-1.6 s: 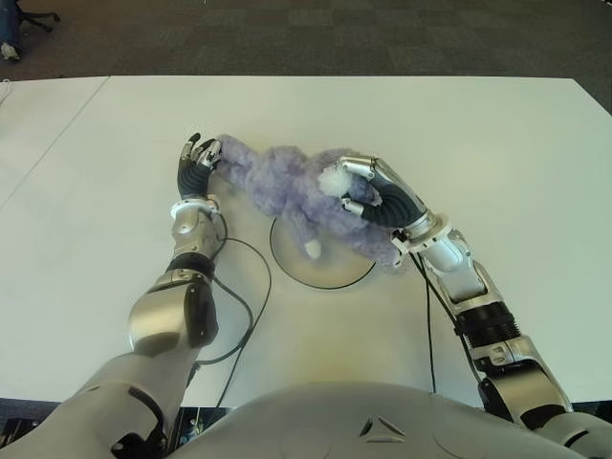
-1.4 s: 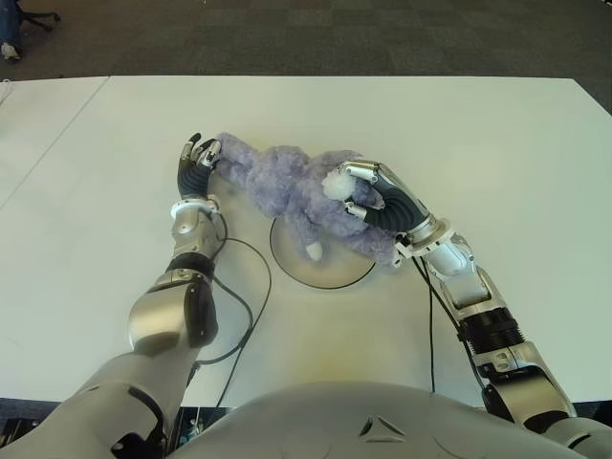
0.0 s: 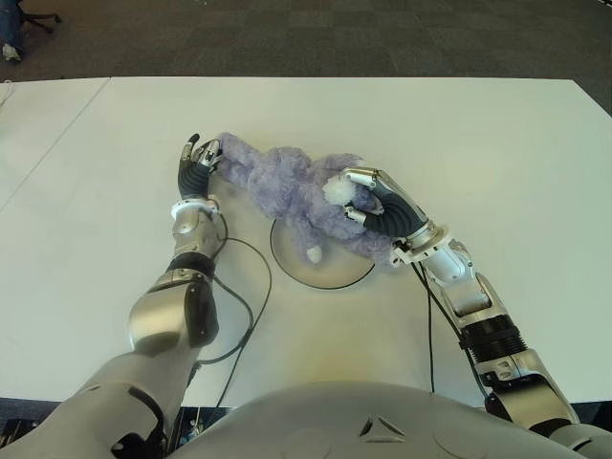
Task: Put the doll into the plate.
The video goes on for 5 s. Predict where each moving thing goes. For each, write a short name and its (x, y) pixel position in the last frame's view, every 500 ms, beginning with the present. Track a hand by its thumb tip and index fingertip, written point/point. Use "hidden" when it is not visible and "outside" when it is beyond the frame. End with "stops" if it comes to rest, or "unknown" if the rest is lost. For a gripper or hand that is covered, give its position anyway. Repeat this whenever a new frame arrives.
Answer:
purple plush doll: (311, 199) (310, 198) (309, 197) (308, 197) (307, 198) (307, 201) (307, 206) (305, 213) stops
left robot hand: (217, 142)/(211, 141) (220, 142)/(214, 141) (222, 143)/(217, 141) (226, 143)/(220, 141) (226, 143)/(221, 141) stops
right robot hand: (343, 208)/(340, 177) (337, 203)/(334, 169) (331, 197)/(327, 162) (328, 194)/(322, 158) (325, 195)/(316, 159) (323, 199)/(311, 163) (322, 204)/(309, 169) (320, 226)/(309, 194) (323, 230)/(314, 199) (324, 228)/(317, 195) (324, 224)/(319, 191)

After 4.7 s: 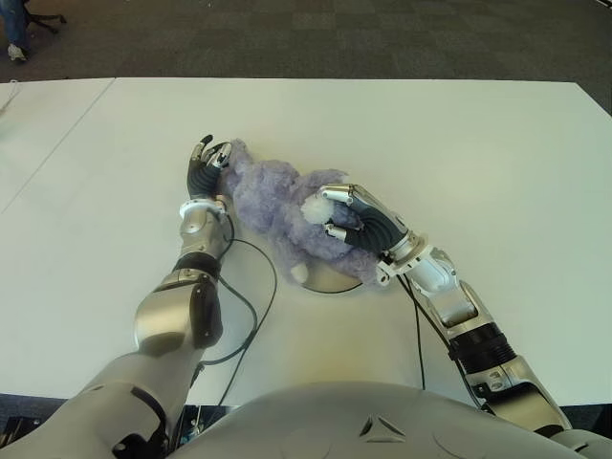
purple plush doll: (304, 213) (305, 211) (309, 207) (311, 204) (313, 202) stops
right robot hand: (324, 227)/(318, 194) (323, 223)/(319, 189) (318, 235)/(320, 177) (319, 230)/(322, 162) (328, 211)/(338, 133) (350, 173)/(375, 83) (371, 134)/(413, 34) (401, 99)/(451, 8) (444, 69)/(491, 18) (438, 98)/(475, 68) (435, 121)/(466, 99)

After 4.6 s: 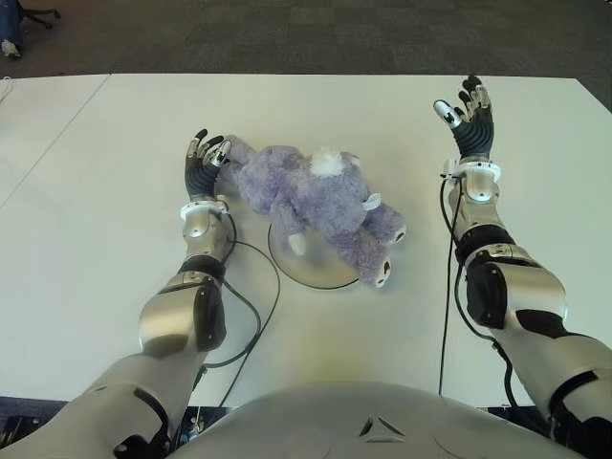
purple plush doll: (316, 200) (316, 200) (316, 200) (316, 200) (316, 200) (315, 200) (314, 201) (308, 204) (301, 209) (304, 217) (307, 219)
clear glass plate: (323, 241) (323, 241) (323, 241) (323, 241) (323, 241) (323, 241) (323, 241) (318, 242) (306, 248) (307, 256) (310, 258)
left robot hand: (229, 142)/(221, 138) (229, 142)/(221, 138) (229, 142)/(221, 138) (229, 142)/(221, 138) (229, 142)/(221, 138) (229, 142)/(221, 138) (230, 143)/(222, 138) (232, 143)/(224, 138) (235, 144)/(225, 138) (243, 149)/(233, 143) (254, 152)/(241, 144)
right robot hand: (437, 104)/(472, 77) (435, 125)/(465, 104) (422, 145)/(447, 122) (405, 161)/(426, 132) (395, 166)/(418, 134) (381, 163)/(406, 133) (361, 159)/(377, 134) (361, 154)/(375, 134) (344, 163)/(361, 136) (344, 162)/(362, 139) (367, 153)/(384, 139)

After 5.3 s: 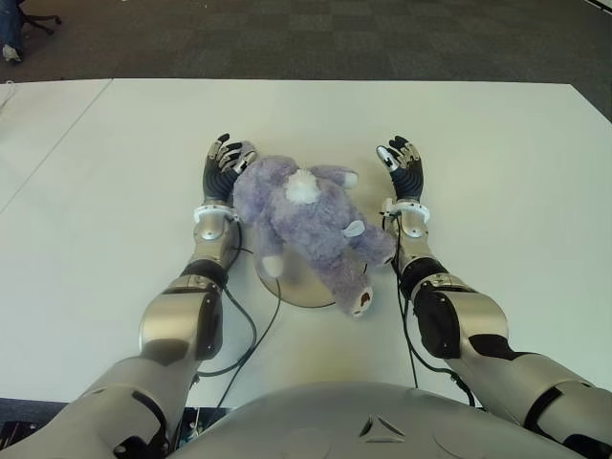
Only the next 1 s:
right robot hand: (379, 149)/(396, 138) (381, 149)/(405, 138) (382, 148)/(410, 138)

